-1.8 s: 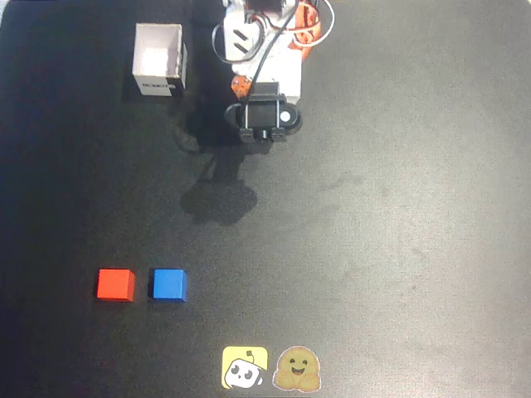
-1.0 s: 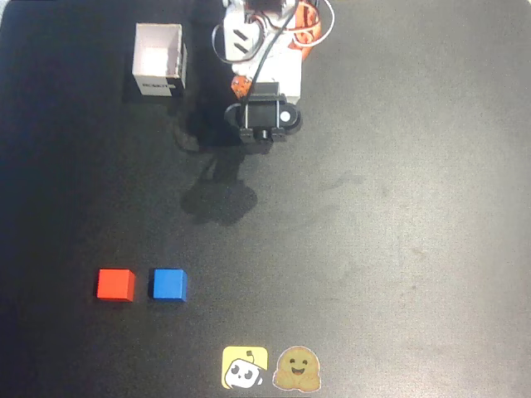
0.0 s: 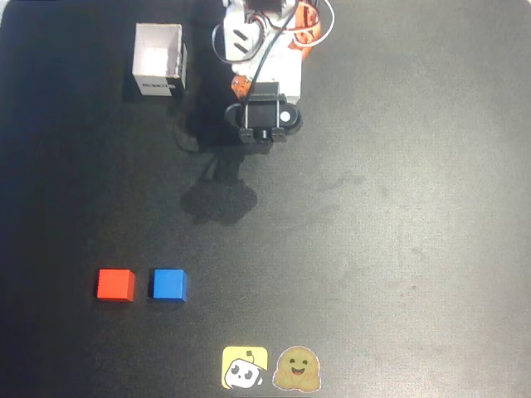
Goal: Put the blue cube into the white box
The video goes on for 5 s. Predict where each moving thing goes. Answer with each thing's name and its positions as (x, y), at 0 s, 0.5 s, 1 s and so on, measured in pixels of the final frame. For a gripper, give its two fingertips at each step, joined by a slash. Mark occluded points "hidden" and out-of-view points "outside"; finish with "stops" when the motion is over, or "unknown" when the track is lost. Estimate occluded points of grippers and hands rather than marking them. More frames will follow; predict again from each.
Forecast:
gripper: (264, 142)/(264, 142) (264, 142)/(264, 142) (264, 142)/(264, 142) (251, 163)/(251, 163) (197, 218)/(197, 218) (138, 264)/(138, 264) (162, 284)/(163, 281) (153, 281)/(157, 271) (160, 286)/(167, 266) (171, 281)/(181, 253) (173, 281)/(182, 251)

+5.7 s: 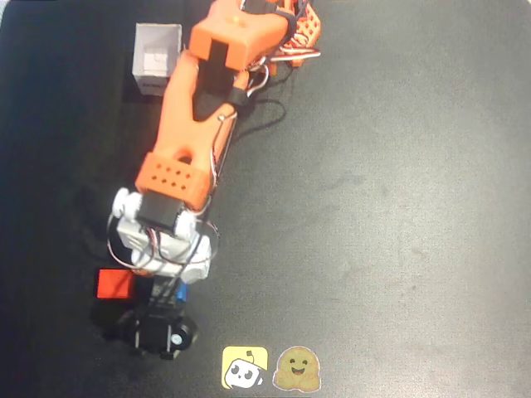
blue cube: (170, 285) hidden (172, 286) (164, 278) (139, 233) (136, 163) (132, 100) (131, 60) (136, 42) (142, 37) (150, 44)
gripper: (173, 293)/(182, 262) (179, 298)/(188, 264) (174, 307)/(180, 287) (165, 297)/(171, 276) (140, 254)/(147, 233) (134, 190)/(143, 169) (133, 115)/(143, 96) (129, 71)/(143, 56) (134, 56)/(150, 44) (136, 49)/(153, 39) (152, 57)/(168, 46)

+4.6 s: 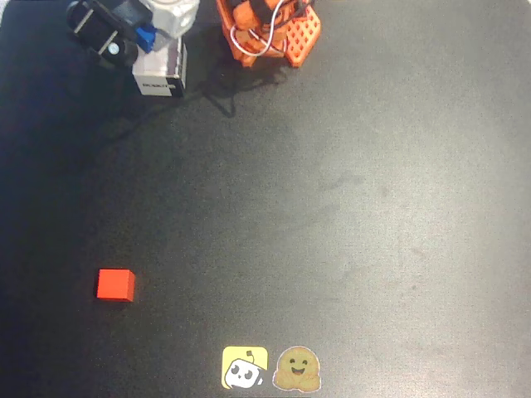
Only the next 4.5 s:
blue cube: (143, 36) (151, 46) (156, 58) (163, 68) stops
gripper: (139, 50)/(156, 40) (151, 57)/(168, 47) (147, 66)/(165, 53) (142, 66)/(145, 64) (127, 120)/(127, 120) (237, 180)/(237, 180) (261, 151)/(261, 151) (264, 147)/(264, 147) stops

